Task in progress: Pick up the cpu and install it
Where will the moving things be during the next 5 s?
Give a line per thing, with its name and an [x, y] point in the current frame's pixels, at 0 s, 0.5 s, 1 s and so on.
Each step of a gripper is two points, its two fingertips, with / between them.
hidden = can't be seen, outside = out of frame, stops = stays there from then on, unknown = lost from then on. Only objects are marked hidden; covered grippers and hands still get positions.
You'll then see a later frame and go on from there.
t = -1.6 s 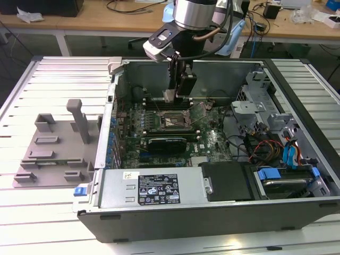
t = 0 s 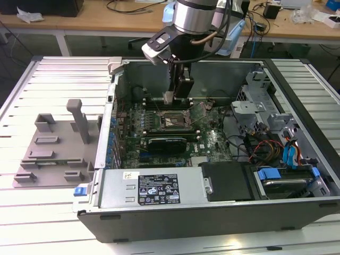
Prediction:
square silver CPU: [173, 98] [173, 100] [173, 103] [173, 106] [173, 108] [173, 109] [173, 112] [174, 116] stops
gripper: [175, 106]/[172, 95] [175, 109]/[172, 98] [176, 111]/[173, 100] [176, 114]/[173, 103] [175, 116]/[173, 105] [175, 117]/[173, 107] [175, 120]/[173, 110] [175, 124]/[173, 113] [175, 126]/[173, 115] stops

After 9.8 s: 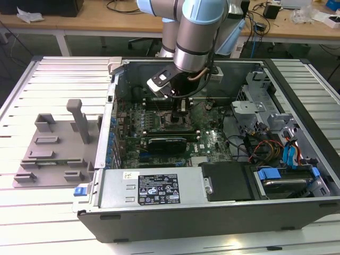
gripper: [174, 122]/[173, 122] [174, 122]/[174, 121] [174, 116]/[174, 116] [174, 113]/[174, 113] [175, 107]/[175, 107] [176, 99]/[176, 99] [176, 99]/[176, 99] [176, 99]/[176, 99] [176, 99]/[176, 99] [182, 99]/[182, 99] [188, 99]/[187, 99]

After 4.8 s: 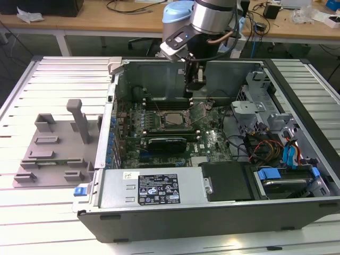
metal CPU socket retention frame: [196, 114] [196, 114] [196, 114] [196, 114] [196, 114] [196, 114] [196, 114] [195, 113] [192, 112] [188, 112] [184, 114]
gripper: [185, 99]/[185, 99] [191, 99]/[191, 99] [193, 100]/[193, 99] [194, 100]/[194, 100] [195, 103]/[194, 103] [197, 103]/[197, 103] [205, 104]/[205, 103] [208, 109]/[208, 109] [203, 109]/[203, 109] [200, 109]/[200, 109] [197, 109]/[197, 109]

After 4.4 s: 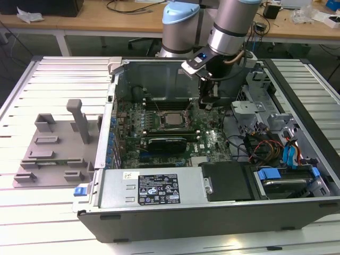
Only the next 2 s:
metal CPU socket retention frame: [189, 112] [185, 113] [181, 115] [177, 117] [174, 118]
gripper: [200, 109]/[200, 109] [198, 109]/[198, 109] [195, 109]/[195, 109] [192, 109]/[192, 109] [190, 109]/[190, 109]

